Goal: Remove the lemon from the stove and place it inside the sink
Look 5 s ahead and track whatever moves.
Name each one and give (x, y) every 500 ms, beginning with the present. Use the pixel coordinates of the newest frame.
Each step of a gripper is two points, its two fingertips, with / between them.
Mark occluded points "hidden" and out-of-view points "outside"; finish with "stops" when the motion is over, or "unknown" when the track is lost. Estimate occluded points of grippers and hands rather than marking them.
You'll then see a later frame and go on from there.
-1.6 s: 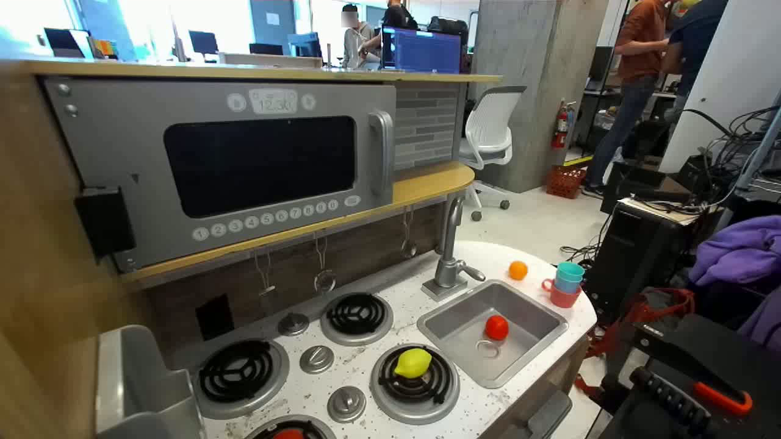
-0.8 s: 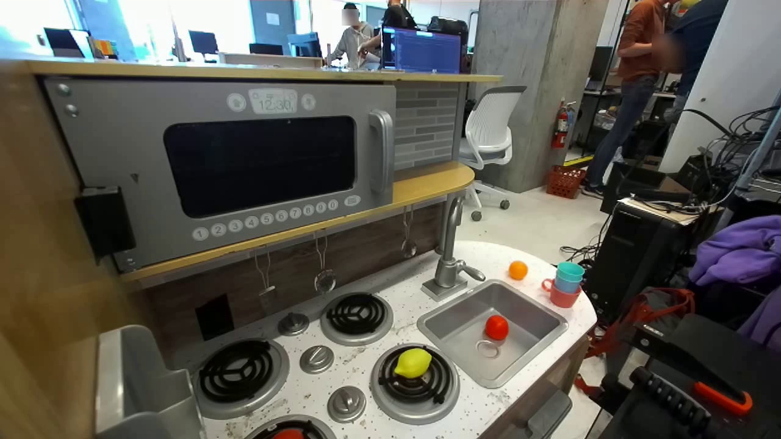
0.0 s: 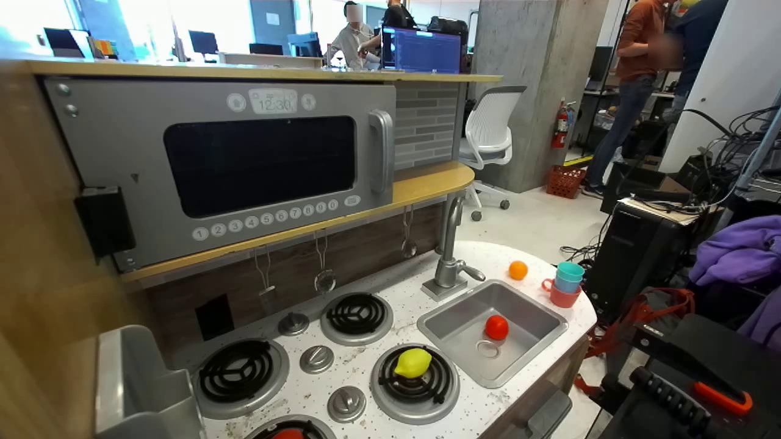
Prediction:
gripper: outside outside (731, 14)/outside (534, 87)/(447, 71) (486, 147)/(418, 161) (478, 213)/(418, 235) (477, 266)/(423, 293) (471, 299)/(422, 330) (466, 313)/(421, 345) (456, 326)/(413, 360) (447, 335)/(405, 371)

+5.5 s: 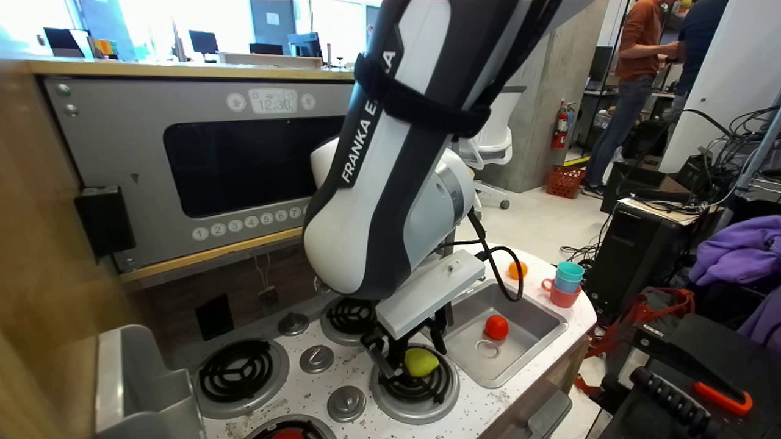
yellow lemon: (419, 362) (424, 362) (452, 335) (480, 307) (502, 287) (503, 281) (504, 288) (500, 308) (492, 333) (484, 347) (479, 349)
gripper: (441, 349)/(410, 376) (437, 355)/(415, 375) (450, 338)/(428, 358) (493, 298)/(471, 314) (516, 285)/(494, 299) (513, 276)/(491, 288) (514, 283)/(492, 295) (509, 304)/(488, 317) (503, 329)/(483, 343) (490, 345)/(472, 359) (488, 340)/(466, 358)

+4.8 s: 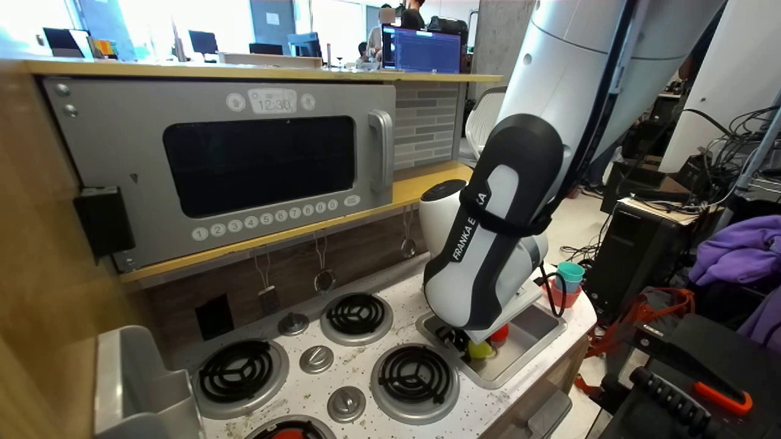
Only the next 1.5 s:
gripper: (485, 342)/(468, 356) (495, 336)/(464, 361) (500, 335)/(470, 360) (522, 336)/(491, 364)

